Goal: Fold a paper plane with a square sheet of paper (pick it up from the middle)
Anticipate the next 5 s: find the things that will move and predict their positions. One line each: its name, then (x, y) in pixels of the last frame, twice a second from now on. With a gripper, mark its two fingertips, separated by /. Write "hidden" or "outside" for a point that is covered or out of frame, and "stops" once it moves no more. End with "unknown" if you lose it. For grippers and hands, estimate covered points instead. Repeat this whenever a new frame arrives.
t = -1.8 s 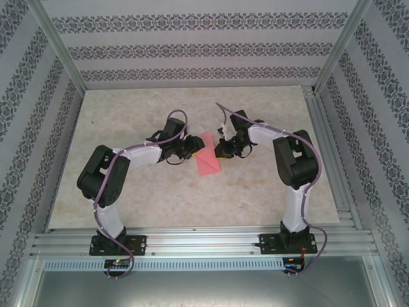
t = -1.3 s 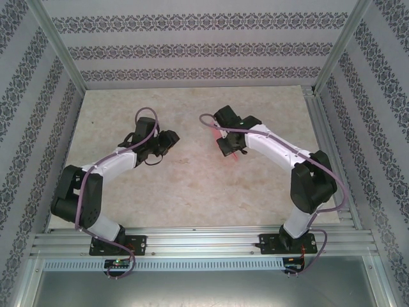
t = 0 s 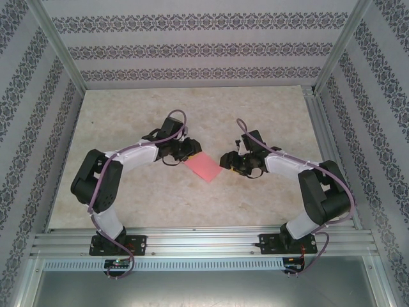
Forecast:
robot's left gripper: (195, 154)/(200, 151) (190, 163)/(197, 160) (186, 166)/(194, 162) (187, 166)/(195, 162) (188, 165)/(196, 161) (196, 158)/(205, 152) (202, 160)/(211, 152) (205, 161)/(212, 154) (206, 160)/(210, 157) (207, 161)/(210, 159) (208, 161)/(209, 160)
robot's right gripper: (220, 165)/(229, 169) (215, 165)/(222, 171) (211, 168)/(218, 175) (210, 164)/(216, 171) (211, 160)/(217, 167) (213, 158)/(217, 163) (211, 156)/(214, 160) (208, 158)/(211, 163) (206, 159)/(210, 164) stops

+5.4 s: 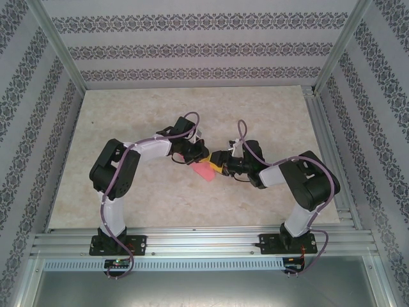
pink sheet of paper: (199, 164) (197, 164) (195, 163) (193, 161) (192, 159) (192, 158) stops
robot's left gripper: (209, 159)/(209, 159) (204, 161)/(204, 161) (199, 162)/(200, 162) (196, 158)/(196, 158) (195, 160)/(196, 159) (197, 157)/(198, 156) stops
robot's right gripper: (207, 159)/(210, 165) (215, 160)/(218, 163) (207, 164)/(212, 166) (203, 166)/(206, 167) (200, 166)/(203, 167) (200, 168)/(202, 169) (201, 169)/(204, 170) (203, 162)/(206, 164) (204, 156)/(207, 158) (203, 164)/(206, 165) (204, 165)/(207, 166)

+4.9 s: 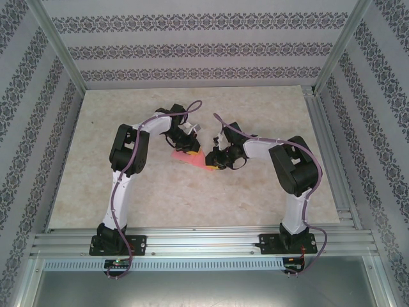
robot's right gripper: (205, 166)/(208, 167) (203, 166)/(206, 167) (205, 167)/(208, 168) (207, 167)/(209, 168) (204, 159)/(206, 160) (203, 158)/(205, 159) (201, 148)/(202, 149) (201, 149)/(201, 149) (203, 152)/(204, 152) stops

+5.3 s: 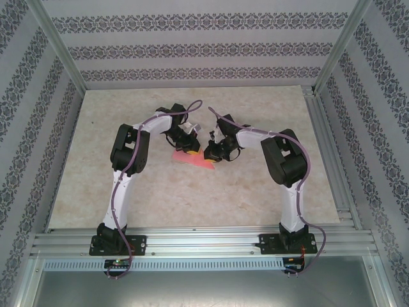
robot's left gripper: (198, 154)/(199, 153) (198, 154)/(199, 153) (197, 153)/(201, 152) (198, 138)/(200, 137) (205, 149)/(206, 149) (207, 150)/(208, 150) (205, 153)/(206, 152) (204, 149)/(206, 148) (203, 148)/(205, 148) (199, 146)/(201, 145) (192, 135)/(196, 134)
robot's right gripper: (204, 160)/(205, 161) (207, 166)/(208, 166) (209, 168)/(210, 168) (209, 168)/(210, 168) (209, 168)/(209, 168) (209, 168)/(209, 168) (209, 168)/(209, 168) (209, 168)/(209, 168) (209, 168)/(209, 168) (209, 168)/(209, 168) (207, 155)/(213, 157)

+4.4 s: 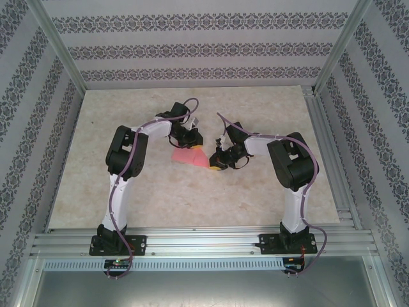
pink sheet of paper: (191, 155) (190, 154) (190, 154) (190, 154) (190, 155) (189, 155) (187, 155) (186, 153) (192, 146) (201, 148) (203, 146)
robot's left gripper: (200, 146)/(202, 145) (193, 139)/(197, 138) (178, 140)/(183, 137) (176, 144)/(181, 141) (176, 143)/(181, 141) (176, 143)/(181, 141) (176, 146)/(181, 143) (176, 147)/(180, 144) (172, 145)/(177, 142) (175, 152)/(183, 146) (198, 164)/(205, 156)
robot's right gripper: (209, 168)/(209, 168) (207, 161)/(212, 163) (207, 150)/(213, 151) (203, 159)/(209, 159) (202, 162)/(208, 161) (202, 163)/(206, 162) (201, 165)/(202, 164) (200, 163)/(200, 163) (205, 157)/(205, 157) (213, 162)/(213, 162) (212, 159)/(212, 159)

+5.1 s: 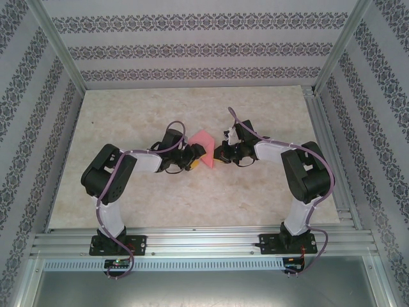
pink sheet of paper: (203, 146) (204, 147) (204, 146) (197, 144) (181, 146) (183, 153) (200, 159) (197, 162) (200, 161) (201, 161) (204, 161)
robot's left gripper: (199, 163)/(206, 155) (203, 158)/(205, 156) (205, 153)/(205, 153) (197, 149)/(198, 149) (176, 148)/(176, 148) (182, 158)/(183, 158) (198, 166)/(202, 168) (203, 162)/(217, 166) (185, 169)/(197, 165) (190, 167)/(198, 163) (198, 168)/(200, 166)
robot's right gripper: (212, 158)/(212, 158) (212, 158)/(213, 158) (213, 156)/(218, 159) (225, 150)/(232, 154) (231, 152)/(238, 156) (237, 154)/(245, 159) (252, 155)/(260, 162) (242, 154)/(250, 159) (210, 160)/(217, 162) stops

